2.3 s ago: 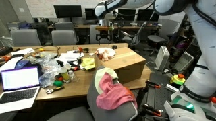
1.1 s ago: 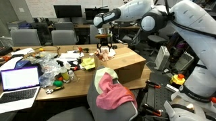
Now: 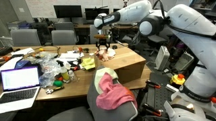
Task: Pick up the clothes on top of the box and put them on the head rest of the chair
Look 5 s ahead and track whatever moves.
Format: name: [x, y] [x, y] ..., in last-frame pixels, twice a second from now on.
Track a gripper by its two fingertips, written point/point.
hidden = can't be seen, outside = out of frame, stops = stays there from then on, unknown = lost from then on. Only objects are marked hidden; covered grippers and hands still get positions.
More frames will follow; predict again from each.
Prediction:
peach printed T-shirt: [105, 54] [105, 54] [105, 53] [104, 52] [103, 51] [105, 53] [110, 56] [117, 55] [120, 51] [120, 47] [121, 41]
gripper: [107, 51]/[100, 51] [104, 51]/[101, 51] [102, 50]/[102, 50] [100, 45]/[100, 45] [101, 43]/[101, 43] [107, 42]/[107, 42] [115, 44]/[115, 43] [123, 39]/[122, 39] [126, 30]/[126, 29] [125, 24]/[125, 23] [126, 16]/[126, 16]

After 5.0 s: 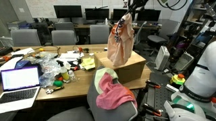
peach printed T-shirt: [121, 41] [121, 39] [121, 39] [121, 43] [122, 42] [120, 42] [117, 46] [113, 52] [109, 75] stops
gripper: [126, 16]/[126, 16] [129, 8]/[128, 8] [128, 11]/[128, 11] [129, 14]/[129, 14] [131, 11]/[131, 11] [128, 9]/[127, 9] [120, 9]/[120, 9] [117, 9]/[117, 9] [121, 11]/[116, 8] [130, 14]/[123, 11] [142, 24]/[132, 23]

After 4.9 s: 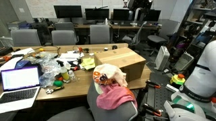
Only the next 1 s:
gripper: [140, 21]/[130, 20] [146, 35]/[136, 34] [150, 48]/[140, 46]

